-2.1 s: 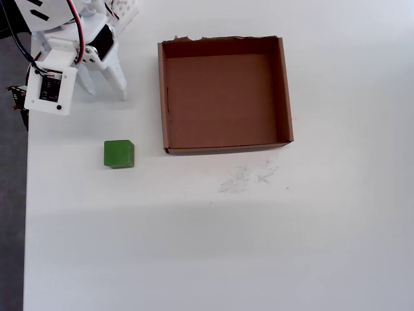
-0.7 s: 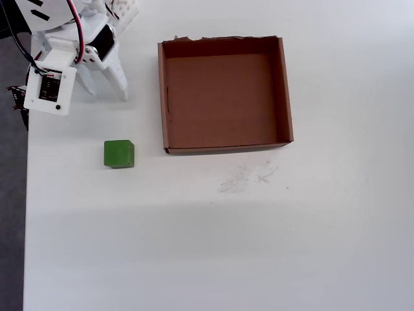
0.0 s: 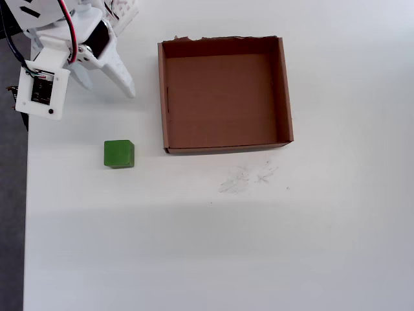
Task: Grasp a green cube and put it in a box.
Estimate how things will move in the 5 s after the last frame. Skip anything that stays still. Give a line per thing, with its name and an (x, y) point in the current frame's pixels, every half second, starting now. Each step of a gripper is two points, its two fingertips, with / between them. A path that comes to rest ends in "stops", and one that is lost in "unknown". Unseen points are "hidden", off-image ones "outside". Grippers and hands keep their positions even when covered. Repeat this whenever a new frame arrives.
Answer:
green cube: (119, 154) (119, 154) (119, 154) (119, 154) (119, 154) (119, 154) (119, 154) (132, 141) (148, 125) (162, 109) (174, 93)
gripper: (92, 97)/(117, 102) (94, 133)/(129, 138) (92, 172)/(128, 175) (105, 176)/(136, 176) (110, 171)/(132, 171) (110, 163)/(125, 163) (111, 170)/(126, 170) (111, 169)/(119, 169) (117, 152)/(126, 152) (168, 104)/(177, 102) (178, 84)/(185, 81)

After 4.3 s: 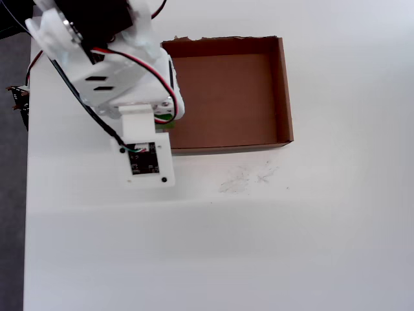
green cube: (157, 115) (169, 99) (181, 84) (188, 75) stops
gripper: (146, 127)/(155, 126) (178, 88)/(186, 85) (179, 85)/(193, 78) (145, 118)/(165, 116) (97, 109)/(110, 108) (91, 98)/(101, 97) (90, 92)/(97, 92) (90, 92)/(101, 92) stops

